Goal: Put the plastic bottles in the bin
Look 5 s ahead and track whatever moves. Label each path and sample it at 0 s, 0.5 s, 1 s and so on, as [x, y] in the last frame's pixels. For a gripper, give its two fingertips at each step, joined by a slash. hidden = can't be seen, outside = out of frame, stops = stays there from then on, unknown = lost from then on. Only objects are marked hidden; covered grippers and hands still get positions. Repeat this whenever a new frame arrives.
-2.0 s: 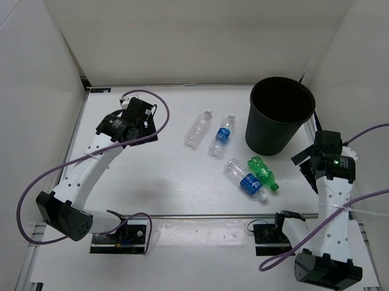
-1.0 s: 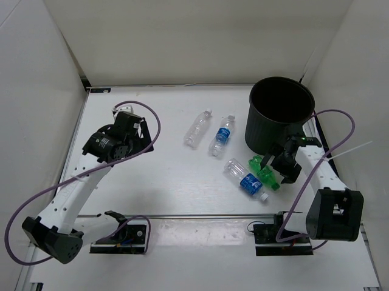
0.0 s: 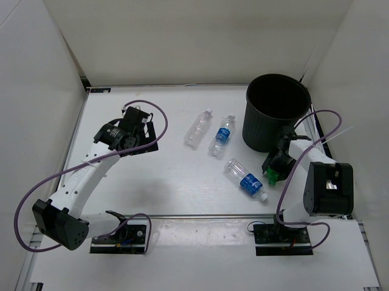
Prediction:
green plastic bottle: [275, 167] [277, 173] [285, 152] [288, 119] [279, 97] hidden hidden hidden hidden hidden hidden
large blue-label bottle: [246, 179] [246, 179] [246, 179] [246, 179] [246, 179] [246, 179] [246, 179] [245, 180] [250, 158] [271, 103] [271, 104]
robot's left gripper: [130, 152]/[153, 148] [131, 153]/[154, 149] [134, 154]/[156, 149] [136, 155]/[158, 150] [137, 152]/[159, 147] [139, 151]/[160, 146] [139, 155]/[161, 150] [139, 159]/[161, 154] [144, 151]/[164, 144] [152, 137]/[170, 127] [169, 120]/[185, 112]
robot's right gripper: [265, 174]/[276, 180] [265, 180]/[276, 188] [269, 160]/[280, 171] [278, 113]/[289, 126] [269, 92]/[286, 109] [238, 127]/[259, 127] [228, 176]/[248, 166] [234, 178]/[244, 172] [220, 131]/[228, 129] [285, 60]/[295, 63] [275, 77]/[298, 89]

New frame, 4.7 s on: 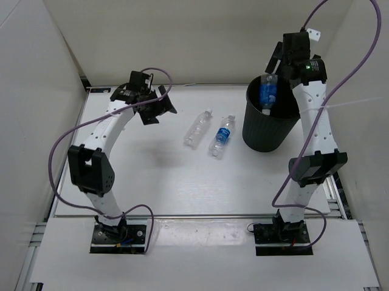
large blue-label bottle: [268, 93] [275, 116] stops
clear unlabeled bottle: [198, 129] [198, 129] [198, 129] [198, 111] [208, 60] [248, 68] [278, 105] [279, 113] stops
small blue-label bottle: [222, 137] [222, 137] [222, 137] [222, 137] [222, 137] [222, 137] [222, 137] [222, 137] [222, 137] [221, 105] [234, 71]
robot's left gripper: [158, 121]/[175, 111] [176, 128]/[192, 121] [188, 124]/[203, 119] [194, 132]/[203, 127] [196, 59]/[205, 54] [259, 54]/[270, 55] [246, 71]/[264, 74] [201, 104]/[218, 106] [211, 129]/[226, 132] [210, 140]/[219, 140] [224, 26]/[236, 31]
robot's right gripper: [275, 70]/[298, 78] [269, 98]/[292, 109] [269, 104]/[290, 116] [270, 108]/[289, 121] [286, 111]/[303, 126] [296, 108]/[317, 123] [291, 107]/[311, 120] [279, 113]/[298, 127] [276, 111]/[294, 124] [275, 111]/[291, 126] [280, 109]/[296, 125]

